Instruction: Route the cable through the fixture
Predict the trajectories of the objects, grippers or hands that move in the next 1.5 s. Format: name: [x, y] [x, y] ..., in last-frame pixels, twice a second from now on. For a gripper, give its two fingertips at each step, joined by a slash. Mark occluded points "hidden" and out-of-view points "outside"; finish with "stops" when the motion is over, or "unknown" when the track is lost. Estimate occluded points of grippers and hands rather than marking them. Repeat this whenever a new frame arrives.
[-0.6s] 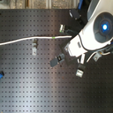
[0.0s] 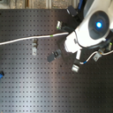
white cable: [63, 34] [60, 32] [59, 31] [58, 32]
robot's right gripper: [78, 40]/[79, 39] [70, 37]/[71, 37] [67, 37]/[68, 37] [64, 36]/[65, 36]

